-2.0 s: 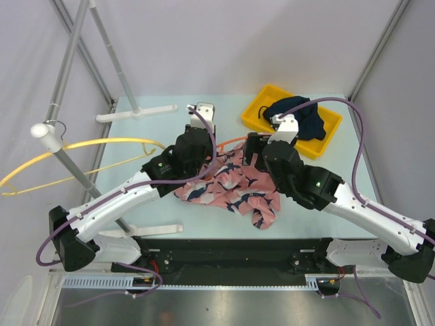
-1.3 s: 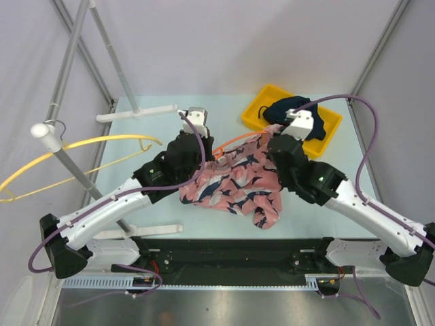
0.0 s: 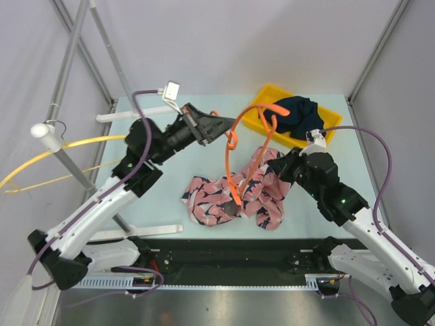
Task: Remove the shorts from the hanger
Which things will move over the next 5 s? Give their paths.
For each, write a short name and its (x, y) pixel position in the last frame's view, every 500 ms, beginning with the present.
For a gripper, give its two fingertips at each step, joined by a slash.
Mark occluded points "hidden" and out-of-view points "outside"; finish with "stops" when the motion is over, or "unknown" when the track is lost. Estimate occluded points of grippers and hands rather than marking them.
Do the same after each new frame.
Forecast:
pink patterned shorts: (241, 193) (237, 179) (204, 147) (219, 162) (222, 173) (219, 179) (219, 181) (217, 180) (215, 185) (207, 176) (268, 112)
orange hanger: (249, 147) (185, 183) (176, 197) (180, 197) (185, 194) (186, 194) (188, 193) (190, 192) (190, 194) (194, 192) (200, 191)
robot's left gripper: (236, 120)/(236, 120) (185, 134)/(185, 134) (172, 146)/(172, 146) (178, 147)/(178, 148) (182, 148)/(182, 148) (182, 148)/(182, 149) (183, 149)/(183, 149) (185, 150)/(185, 150) (185, 150)/(185, 150) (188, 151)/(188, 151) (192, 150)/(192, 150)
robot's right gripper: (271, 162)/(271, 162) (227, 135)/(227, 135) (207, 88)/(207, 88) (250, 141)/(250, 141) (252, 161)/(252, 161) (197, 189)/(198, 189) (201, 190)/(220, 186) (245, 168)/(266, 172) (208, 197)/(227, 197) (214, 187)/(214, 187) (274, 107)/(275, 107)

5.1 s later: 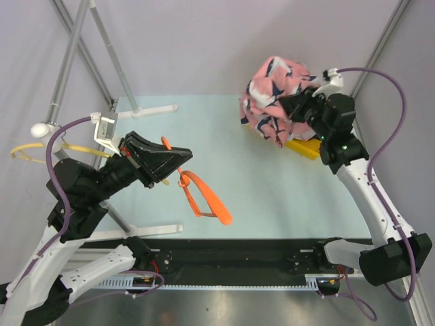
pink patterned shorts: (280, 101) (291, 105) (288, 117) (290, 117) (290, 117) (293, 117) stops
orange hanger: (201, 191) (209, 186) (215, 182) (221, 177) (236, 161) (232, 154) (226, 156) (222, 159) (225, 158) (222, 140) (200, 111)
yellow hanger: (87, 160) (88, 161) (89, 161) (89, 161) (88, 160) (88, 160) (86, 157) (84, 159) (81, 160) (80, 157) (78, 155)
robot's left gripper: (192, 150)/(192, 150) (198, 147)/(198, 147) (204, 145)/(204, 145) (205, 143)/(205, 143) (222, 126)/(223, 126) (213, 124)/(213, 124) (206, 126)/(207, 126) (206, 131)/(206, 131) (210, 134)/(210, 134) (200, 127)/(218, 135) (153, 143)/(162, 164)
robot's right gripper: (282, 99)/(283, 99) (299, 98)/(300, 98) (290, 121)/(290, 122) (294, 115)/(307, 128) (281, 127)/(301, 134) (281, 132)/(294, 127) (285, 138)/(304, 136) (288, 138)/(305, 131) (248, 163)/(251, 159) (275, 152)/(277, 151) (234, 122)/(237, 121)

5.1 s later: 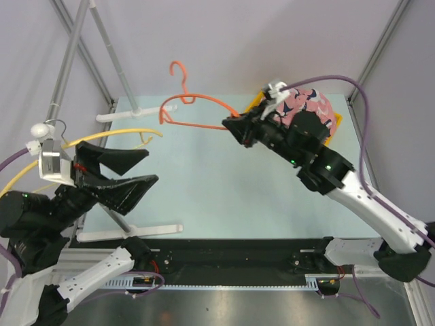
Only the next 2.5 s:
orange hanger: (197, 107) (129, 100) (101, 124) (83, 143) (77, 147) (97, 147)
yellow hanger: (77, 155) (79, 157) (82, 161) (86, 159) (89, 157) (87, 160)
robot's left gripper: (149, 150)/(158, 172) (158, 192)/(167, 207) (159, 201)/(168, 214) (163, 203)/(172, 214) (166, 204)/(176, 214) (182, 208)/(192, 215)
robot's right gripper: (223, 120)/(226, 118) (164, 110)/(166, 106) (145, 130)/(145, 126) (151, 139)/(150, 134) (176, 140)/(188, 122) (221, 186)/(241, 179)

